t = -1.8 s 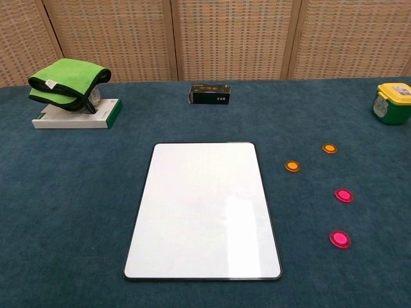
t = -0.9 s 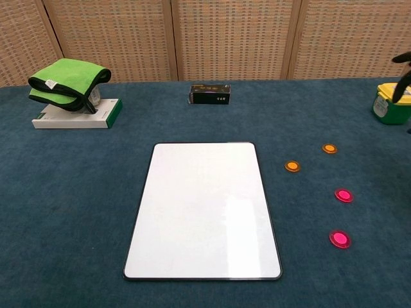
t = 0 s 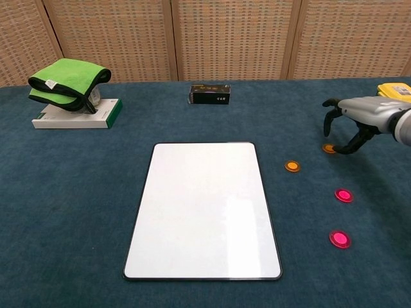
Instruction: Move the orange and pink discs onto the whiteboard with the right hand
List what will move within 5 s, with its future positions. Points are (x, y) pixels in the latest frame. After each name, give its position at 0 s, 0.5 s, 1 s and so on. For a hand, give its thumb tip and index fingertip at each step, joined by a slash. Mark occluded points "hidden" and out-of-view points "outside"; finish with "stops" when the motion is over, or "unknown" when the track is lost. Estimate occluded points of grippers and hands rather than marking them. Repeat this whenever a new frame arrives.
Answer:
orange disc: (329, 148) (329, 148) (329, 148) (319, 144) (256, 143) (207, 165) (200, 180) stops
orange disc: (292, 166) (292, 166) (292, 166) (292, 166) (292, 166) hidden hidden (292, 166) (292, 166) (291, 166) (275, 170)
robot hand: (334, 148)/(326, 135) (328, 151)/(322, 139) (329, 155)/(324, 143) (319, 151)/(314, 140) (257, 151)/(251, 139) (210, 173)/(196, 151) (239, 175)/(224, 150) (281, 164)/(272, 146) (292, 170)/(285, 156) (292, 174)/(285, 161) (276, 178)/(270, 165)

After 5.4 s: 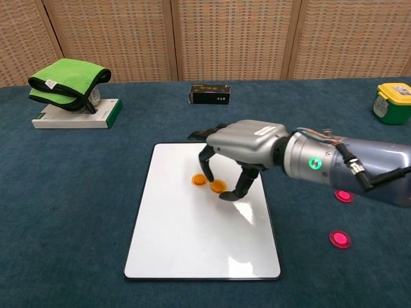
orange disc: (218, 186) (195, 200) (193, 205) stops
pink disc: (344, 195) hidden (344, 195) (344, 195) (344, 195) (344, 195) (347, 197) (317, 180) (278, 158) (246, 170) (243, 174)
robot hand: (220, 196)/(211, 180) (202, 206)/(174, 167) (255, 188)/(225, 151) (313, 185)/(293, 161) (353, 201)/(336, 179) (344, 204)/(330, 186) (346, 206)/(338, 191) (315, 189)/(310, 175) (277, 166)/(272, 153) (244, 178)/(241, 166) (246, 180)/(234, 158)

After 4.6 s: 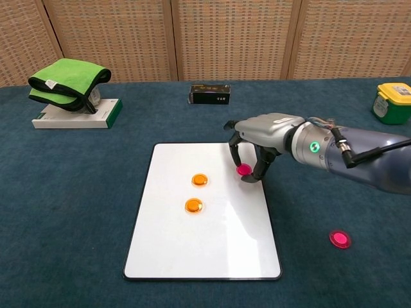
pink disc: (340, 239) (340, 239) (340, 239) (340, 239) (340, 239) (340, 239) (340, 239) (340, 240) (318, 218) (277, 202) (243, 198)
robot hand: (242, 178)/(239, 166) (247, 181)/(233, 157) (298, 185)/(277, 161) (354, 234)/(322, 206) (365, 252)/(331, 222) (355, 251)/(324, 223) (352, 253)/(328, 229) (349, 253)/(331, 233) (324, 228)/(311, 211) (281, 211)/(271, 196) (247, 207)/(238, 193)

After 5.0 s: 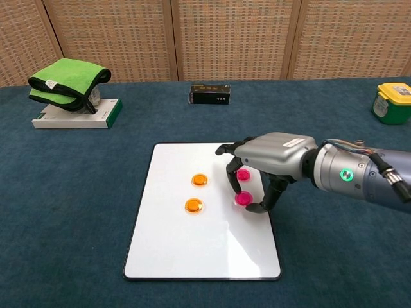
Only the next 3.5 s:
pink disc: (243, 198) (249, 198) (247, 198) (243, 199) (239, 199) (234, 199) stops
robot hand: (247, 207)/(238, 193) (252, 207)/(245, 193) (250, 207)/(243, 193) (245, 208)/(239, 194) (241, 208)/(235, 194) (238, 206)/(228, 191) (237, 200)/(224, 184) (311, 146)/(281, 83)

